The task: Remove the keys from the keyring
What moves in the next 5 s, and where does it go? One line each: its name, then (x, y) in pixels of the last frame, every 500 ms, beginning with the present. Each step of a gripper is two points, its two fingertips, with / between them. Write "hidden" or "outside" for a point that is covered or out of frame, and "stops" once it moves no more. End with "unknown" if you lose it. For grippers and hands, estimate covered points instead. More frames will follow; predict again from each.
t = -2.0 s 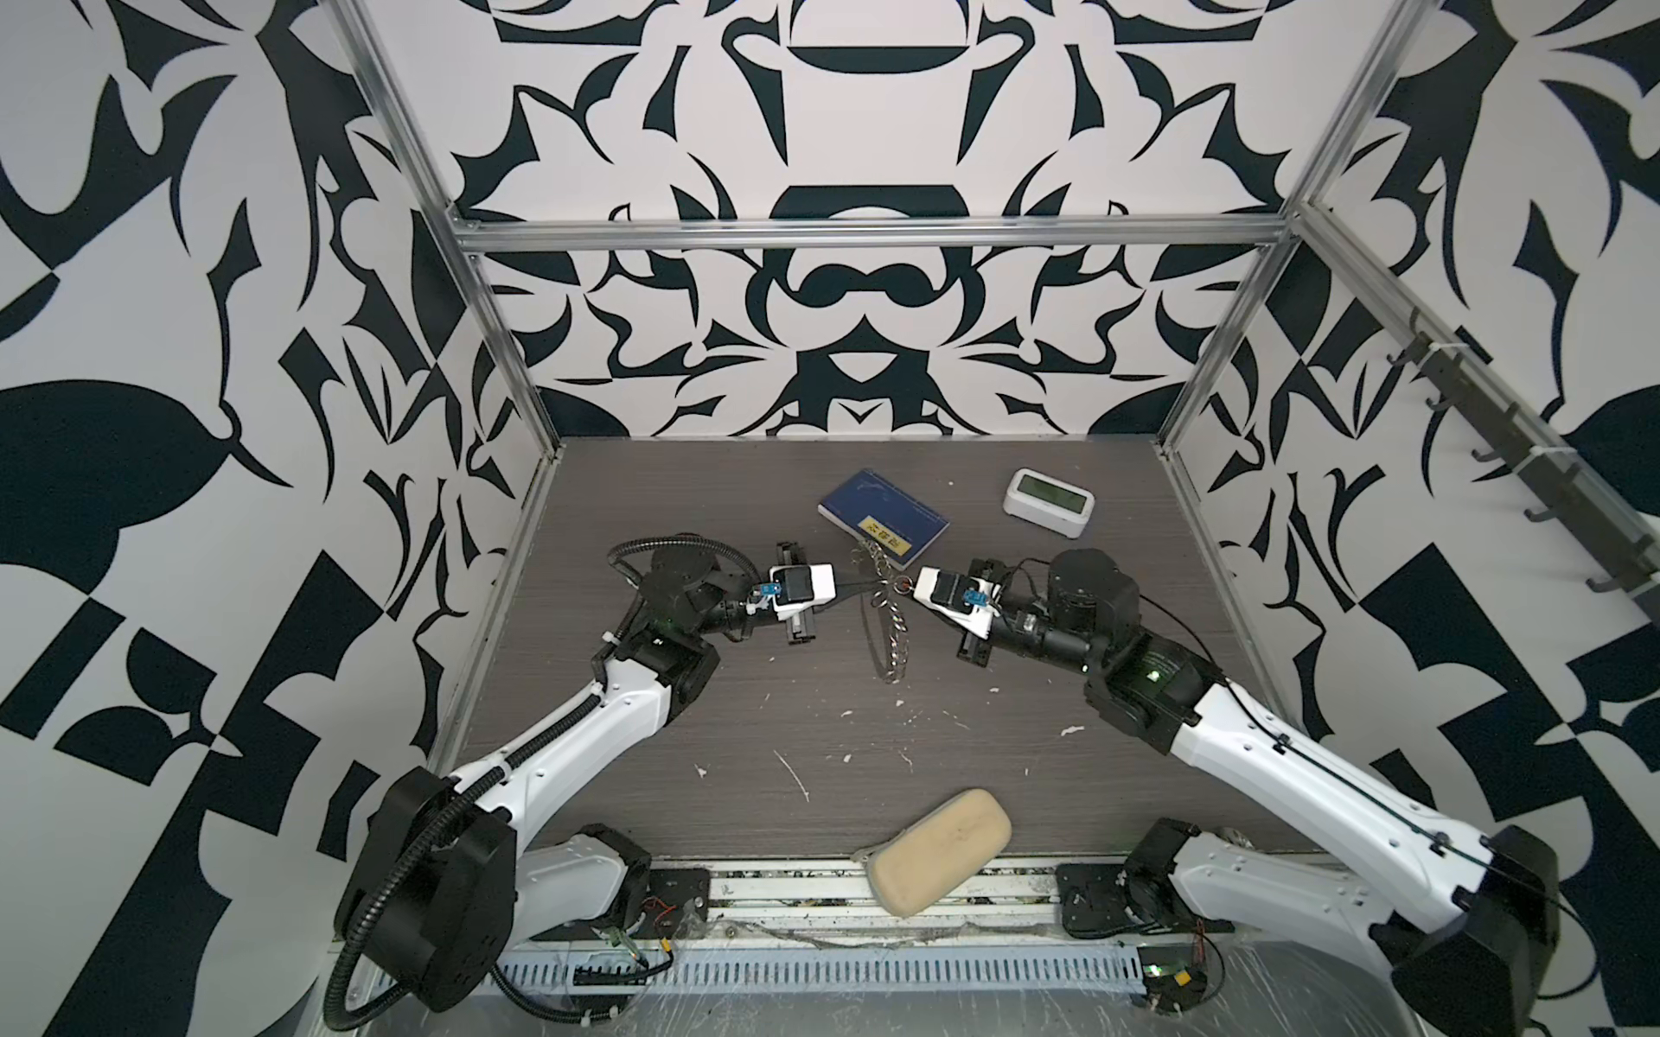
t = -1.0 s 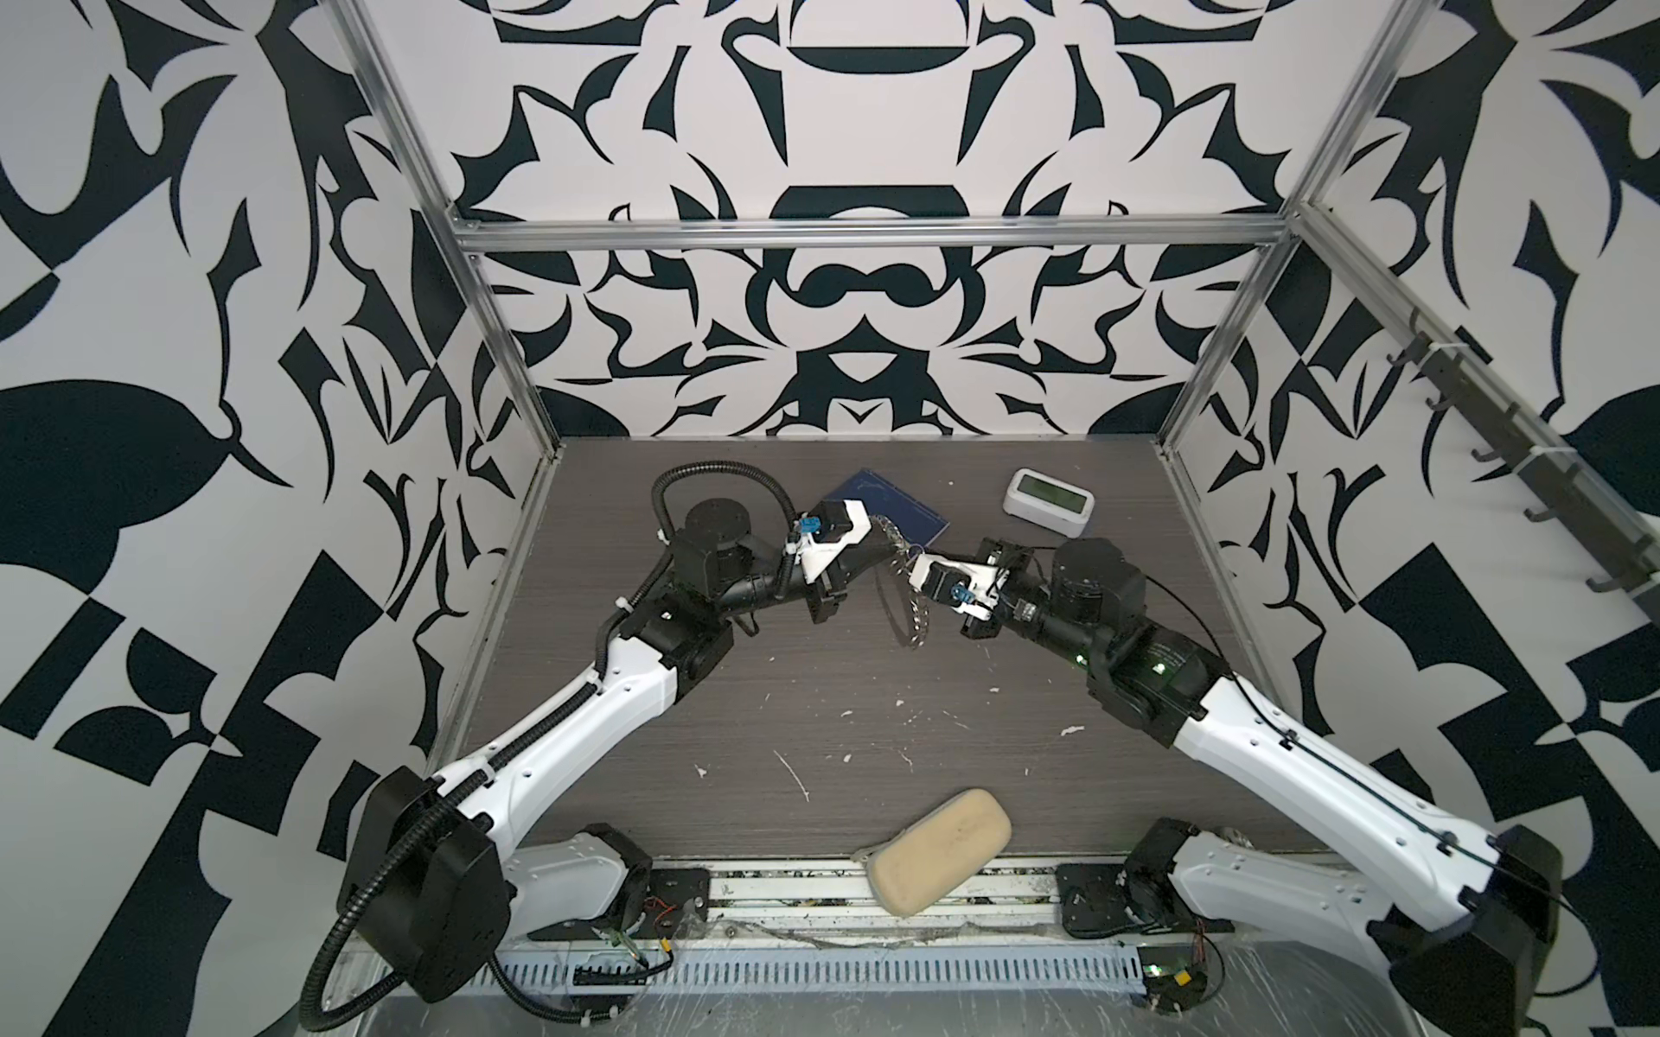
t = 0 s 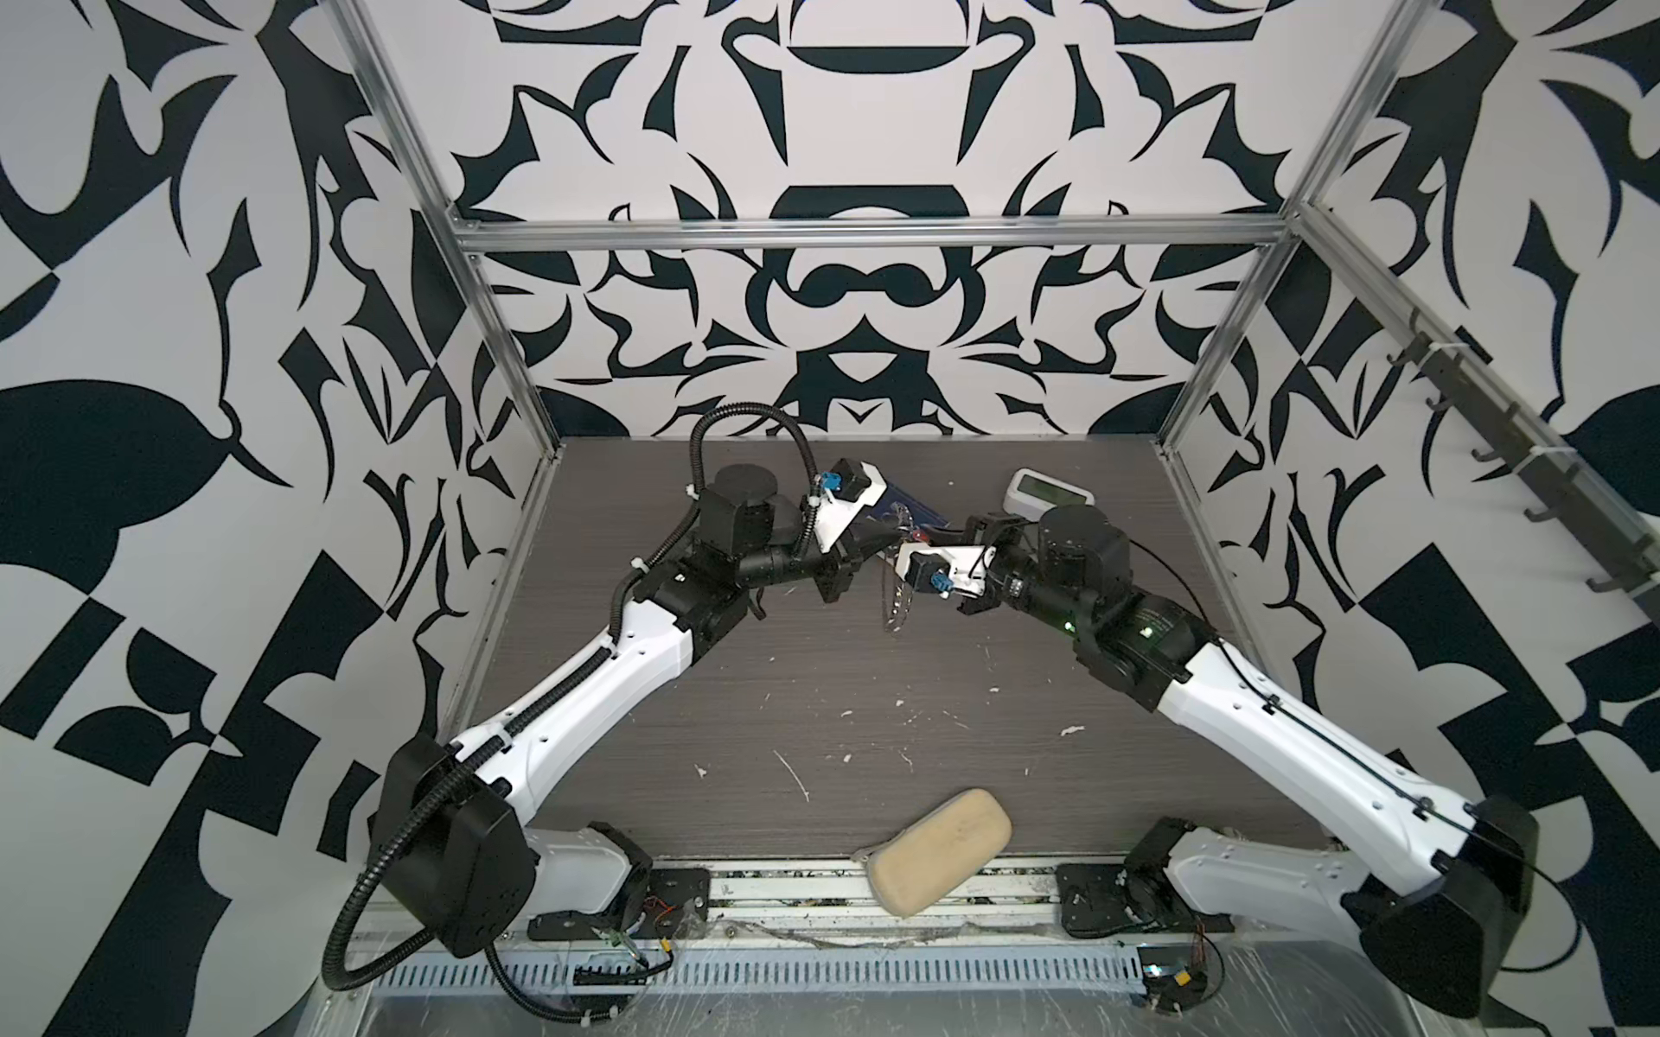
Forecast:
large metal keyring with small loops: (897, 568) (898, 553) (895, 548) (892, 546) (895, 538) (913, 508) (923, 486) (929, 499) (918, 536) (909, 555) (903, 571)
key with red tag: (918, 537) (918, 523) (918, 519) (917, 515) (915, 504) (930, 457) (920, 436) (904, 449) (893, 486) (888, 507) (884, 525)
robot's left gripper: (895, 532)/(895, 532) (896, 524)/(896, 524) (899, 526)/(899, 526) (908, 522)/(908, 522) (903, 518)/(903, 519) (920, 464)/(920, 465) (917, 451)/(917, 451) (916, 454)/(916, 455) (905, 501)/(905, 501) (898, 523)/(898, 523) (899, 538)/(899, 538)
robot's right gripper: (919, 532)/(920, 529) (915, 521)/(916, 518) (919, 517)/(919, 514) (918, 504)/(918, 501) (912, 499)/(912, 496) (930, 446)/(931, 442) (928, 429)/(934, 412) (932, 424)/(942, 400) (980, 472)/(991, 447) (951, 525)/(956, 505) (925, 554)/(928, 533)

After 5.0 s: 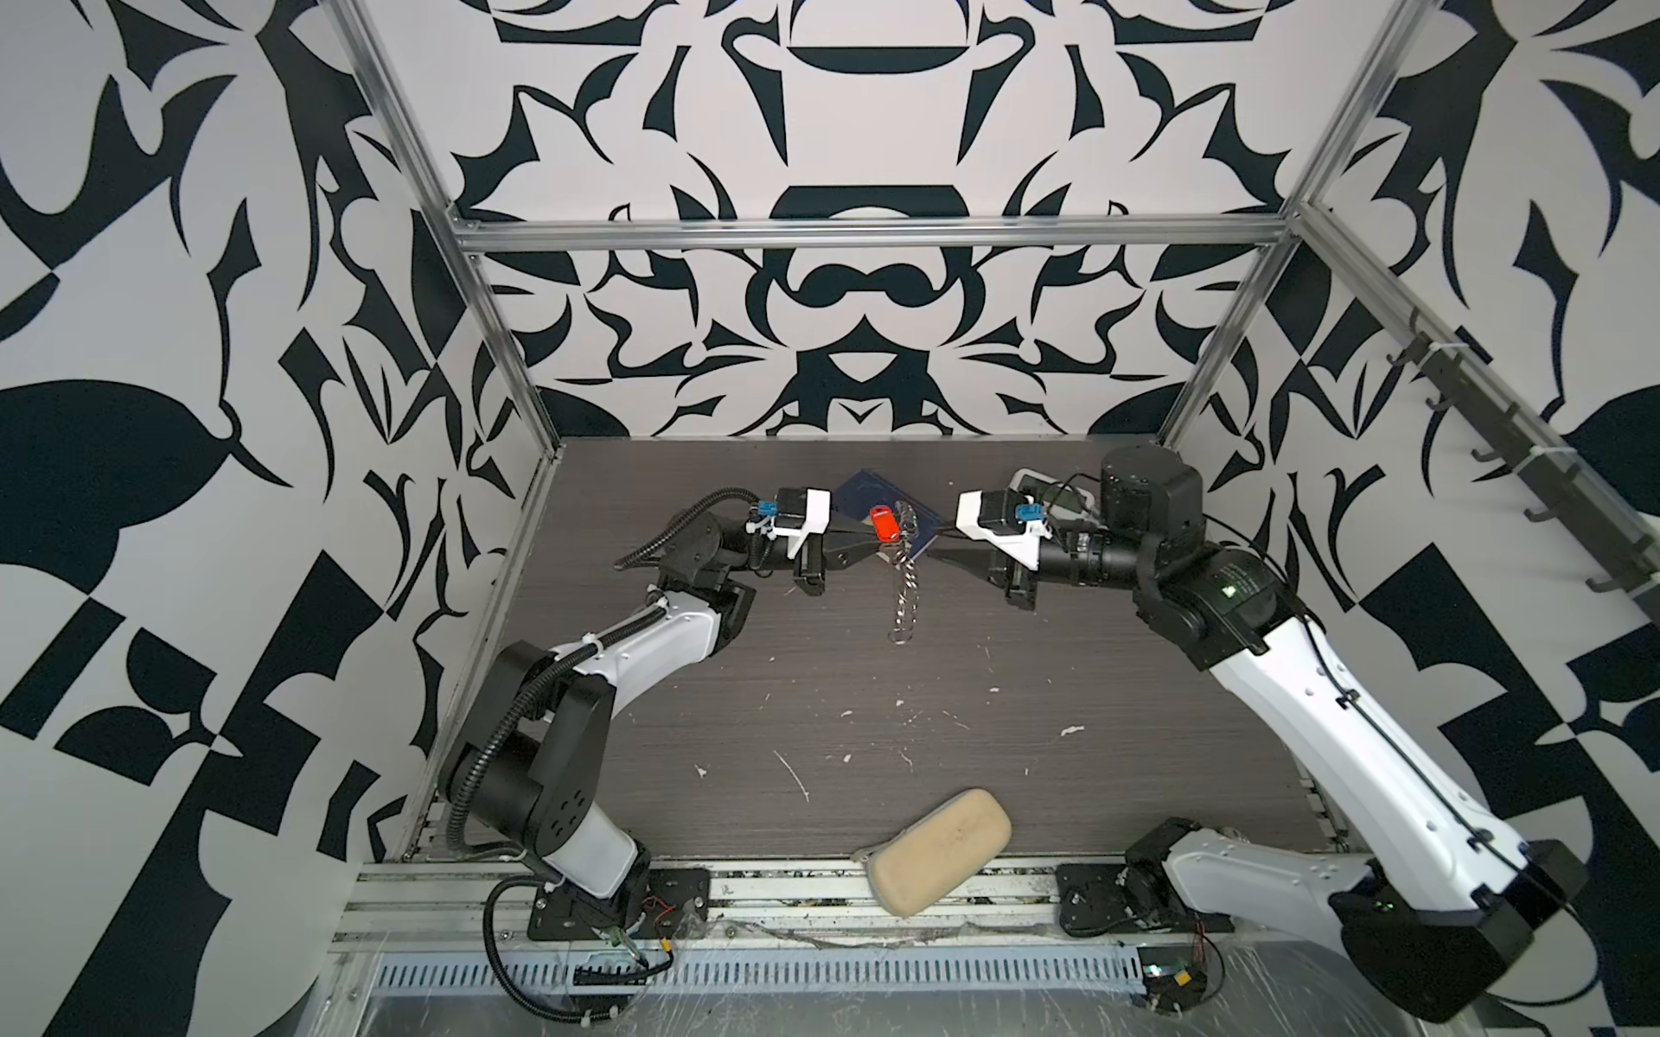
key with red tag: (884, 524) (884, 535) (884, 541) (886, 562) (888, 573) (892, 566) (895, 560) (889, 556) (887, 558) (884, 565) (885, 576)
robot's left gripper: (899, 536)/(899, 537) (898, 548)/(898, 548) (898, 555)/(898, 555) (898, 558)/(898, 558) (883, 557)/(884, 587) (861, 526)/(872, 559) (822, 521)/(844, 541) (863, 544)/(878, 562) (881, 545)/(896, 568) (889, 536)/(901, 557) (893, 549)/(894, 549)
robot's right gripper: (926, 552)/(929, 532) (910, 559)/(912, 541) (905, 563)/(906, 549) (905, 560)/(905, 559) (914, 559)/(914, 558) (917, 549)/(917, 549) (915, 547)/(915, 546) (911, 543)/(912, 543) (905, 549)/(905, 549) stops

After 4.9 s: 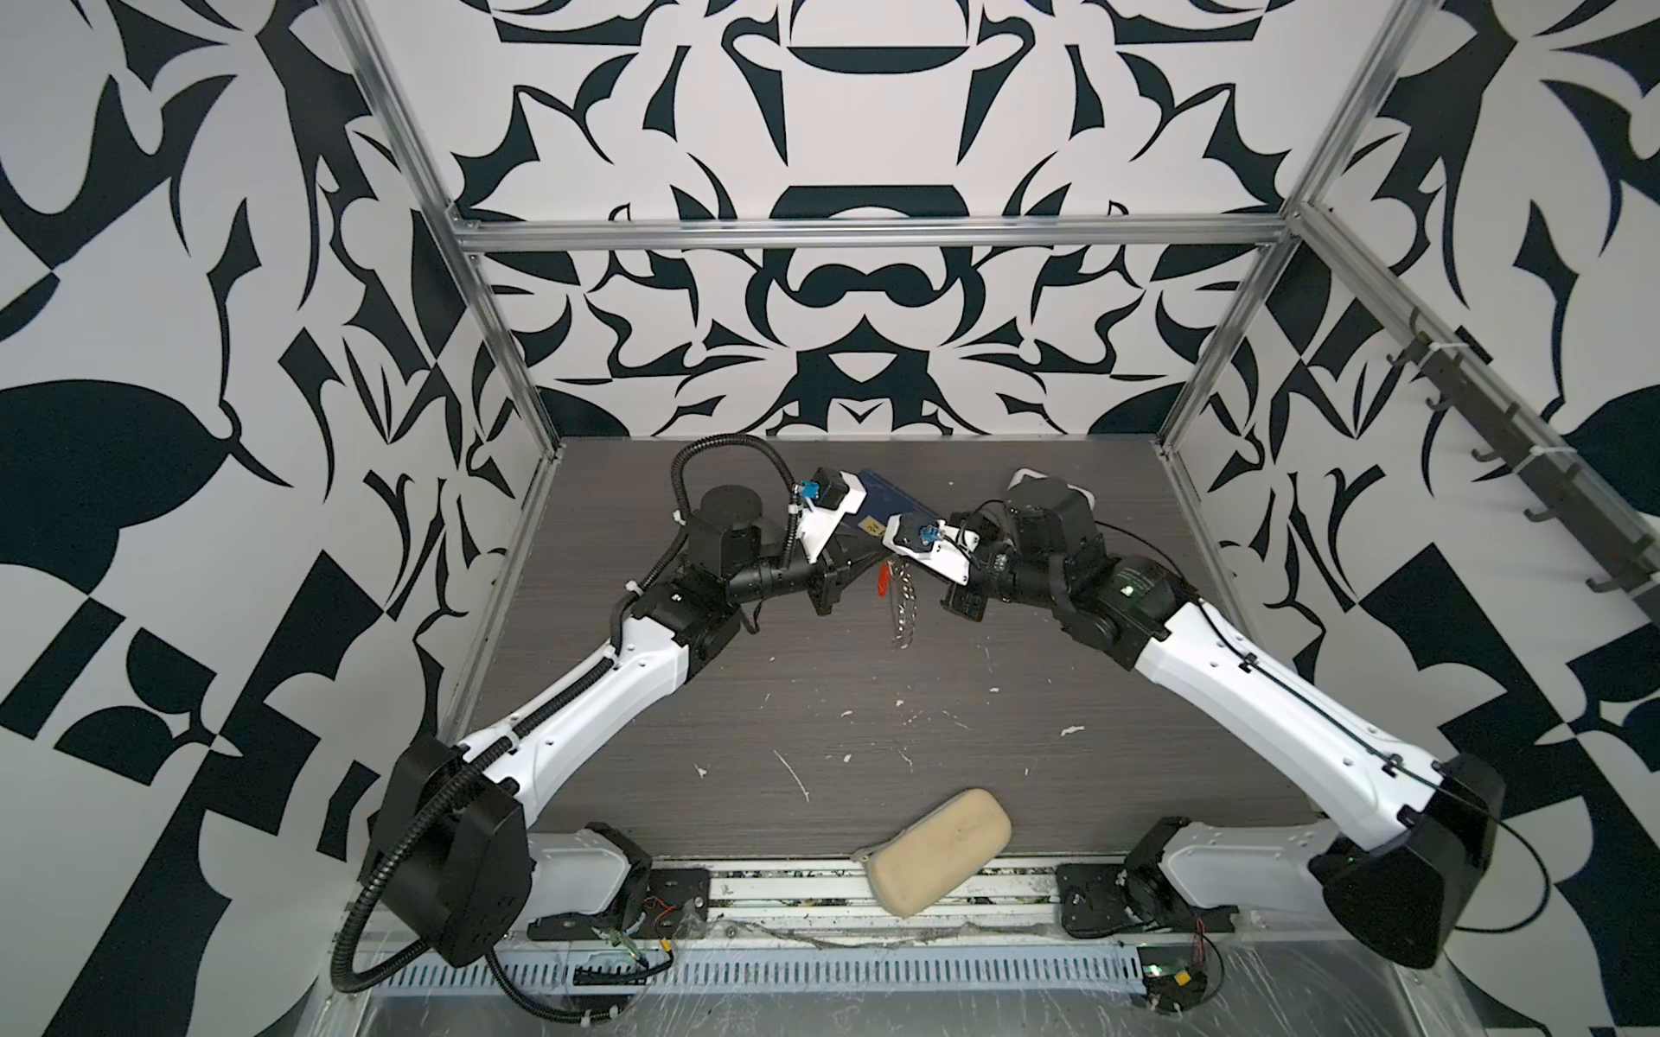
key with red tag: (884, 576) (886, 577) (889, 578) (892, 578) (904, 546) (903, 542) (900, 539) (900, 534) hidden (876, 532) (874, 526)

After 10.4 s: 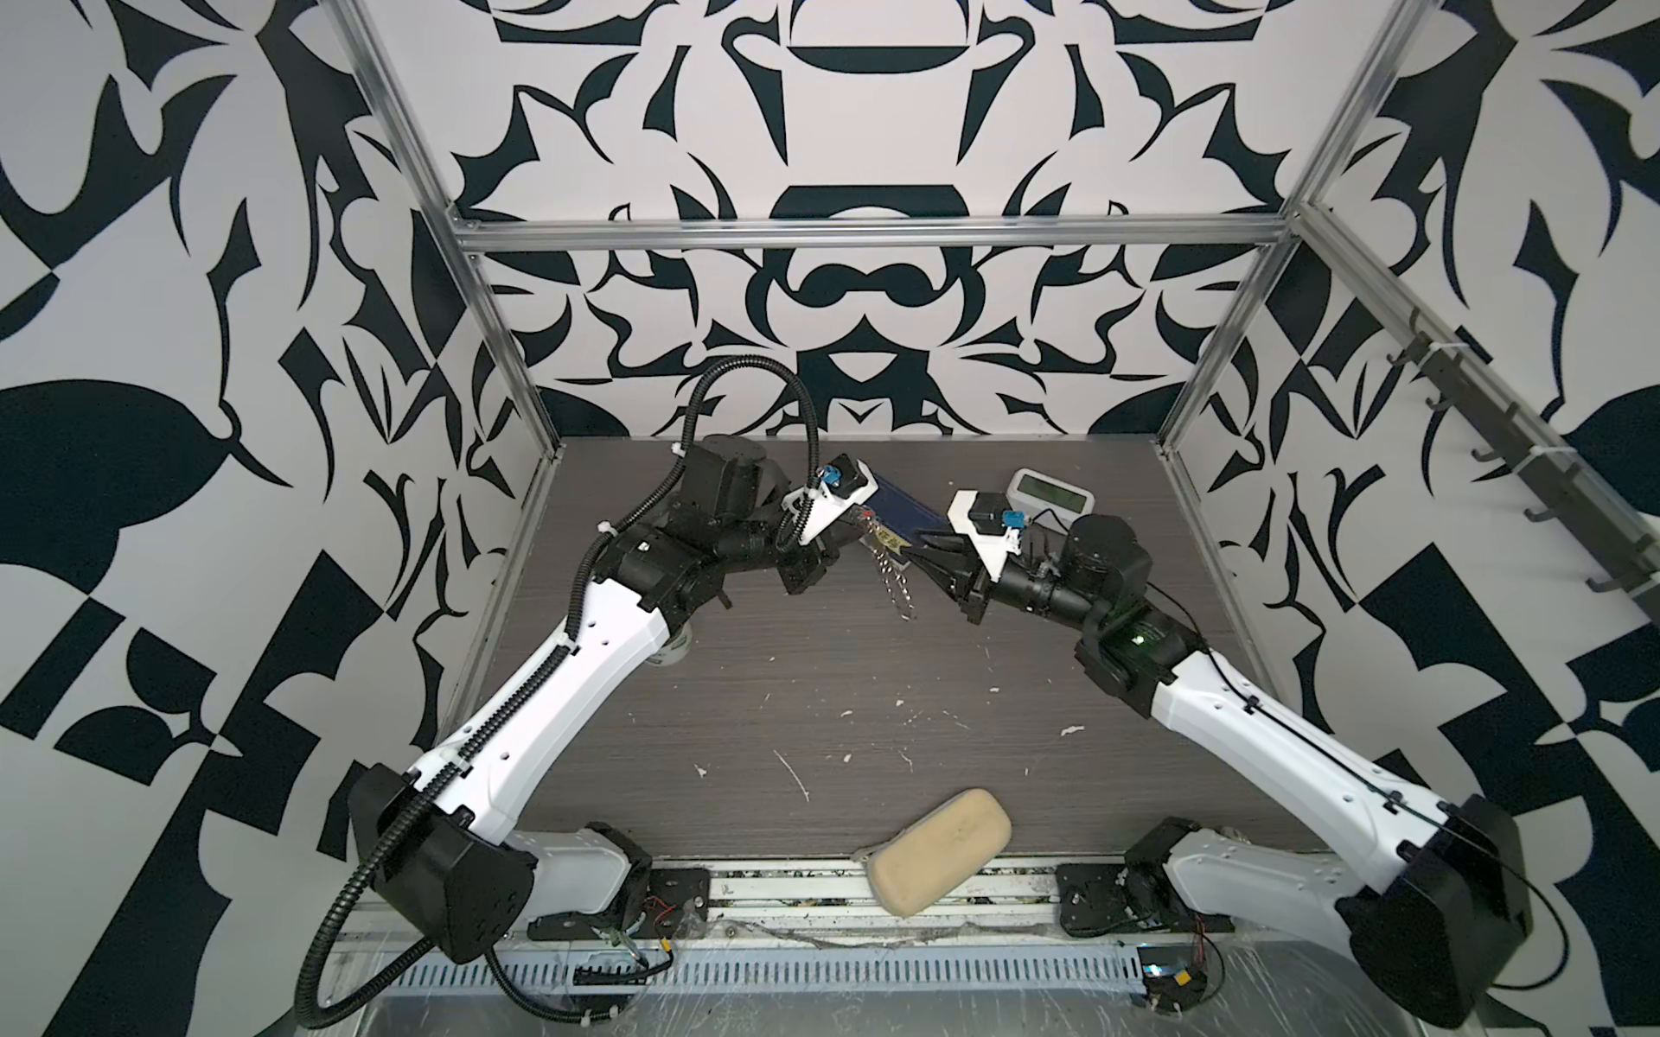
large metal keyring with small loops: (887, 557) (895, 547) (885, 589) (864, 630) (874, 639) (860, 644) (848, 631) (862, 617) (881, 608) (936, 625) (989, 647)
robot's left gripper: (859, 530)/(860, 532) (860, 539)/(860, 541) (856, 571)/(856, 573) (854, 586)/(854, 589) (857, 586)/(857, 589) (855, 590)/(855, 593) (851, 582)/(851, 584) (842, 565)/(843, 567) (840, 558)/(841, 560) (825, 602)/(826, 603) (790, 631)/(792, 631)
robot's right gripper: (902, 548)/(911, 531) (887, 546)/(896, 521) (894, 545)/(901, 518) (886, 592)/(890, 564) (870, 600)/(872, 583) (862, 608)/(863, 595) (861, 599)/(861, 599) (876, 581)/(877, 581) (888, 570)/(888, 570) (948, 604)/(948, 604) (1017, 626)/(1018, 626)

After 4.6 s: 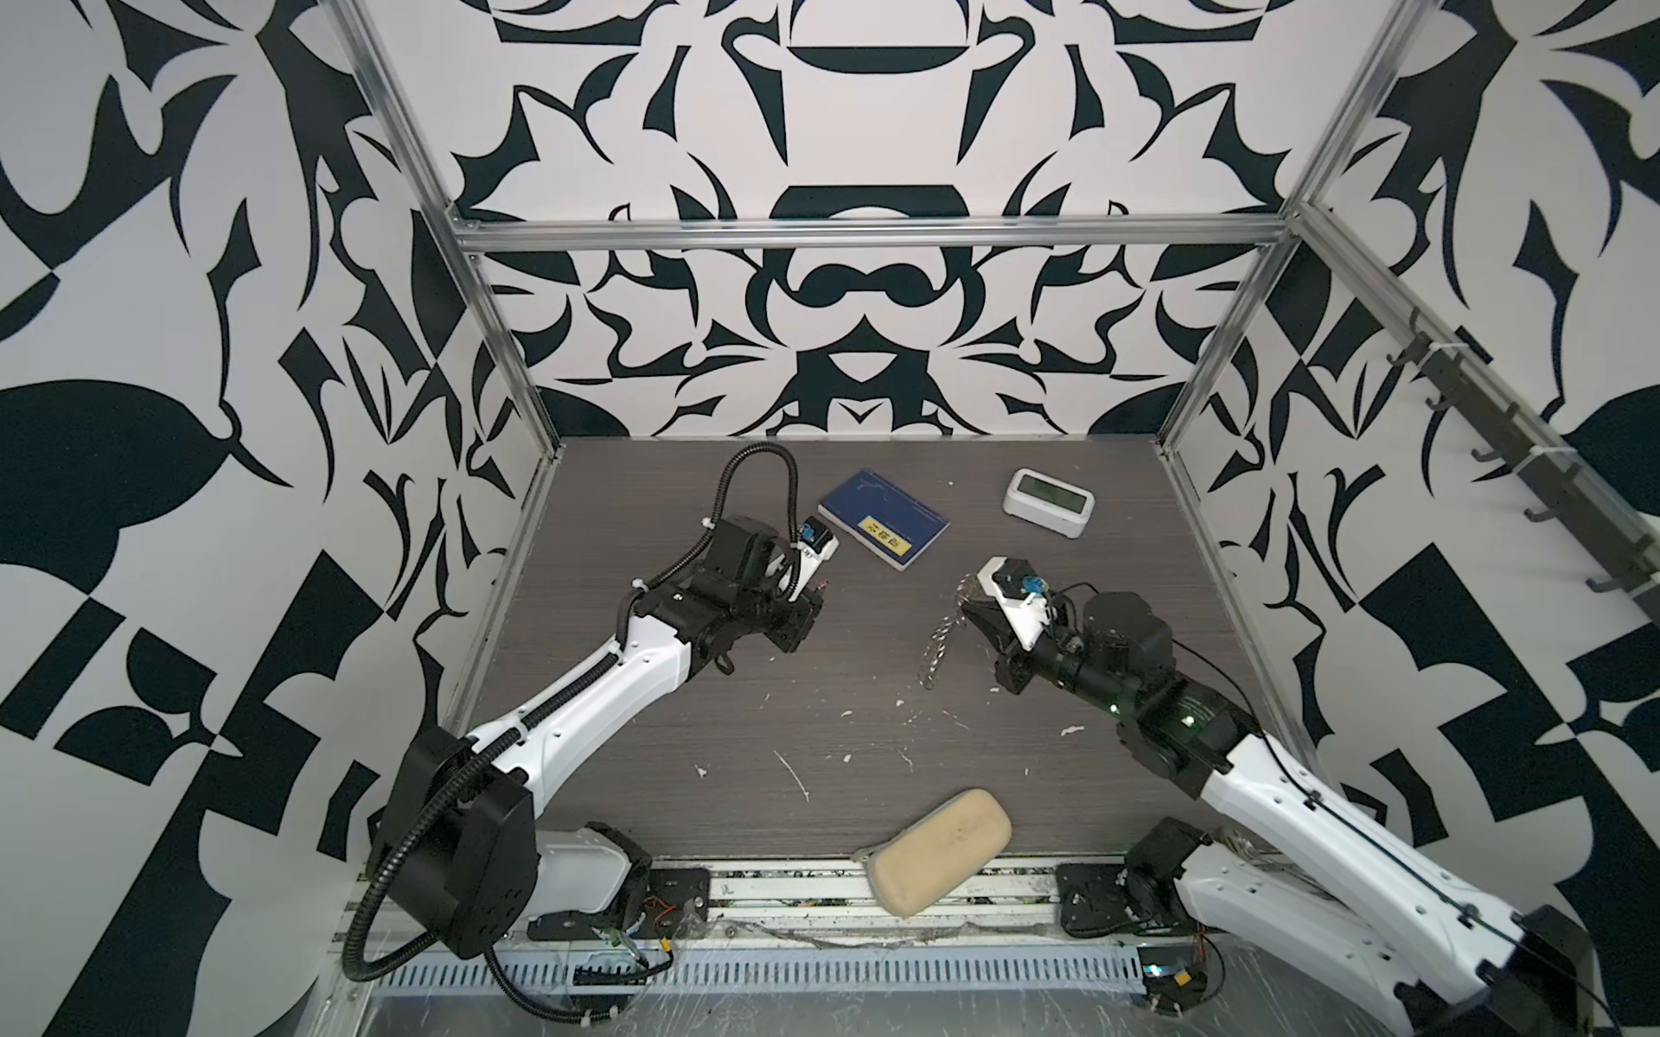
large metal keyring with small loops: (949, 630) (999, 651) (1007, 657) (1018, 663) (1031, 671) (1031, 676) (1017, 663) stops
robot's left gripper: (819, 602)/(820, 603) (788, 636)/(789, 636) (780, 649)/(782, 649) (770, 650)/(786, 652) (765, 608)/(795, 612) (760, 583)/(793, 590) (761, 583)/(796, 591) (764, 580)/(800, 589) (742, 570)/(806, 585) (629, 560)/(701, 552) (594, 593)/(668, 589)
robot's right gripper: (963, 607)/(964, 607) (1024, 630)/(1024, 630) (1030, 638)/(1031, 638) (1030, 647)/(1031, 647) (1049, 655)/(1050, 655) (1054, 667)/(1055, 667) (1034, 641)/(1035, 640) (1022, 629)/(1023, 629) (1002, 606)/(1063, 587) (1057, 618)/(1127, 617) (1051, 612)/(1118, 614)

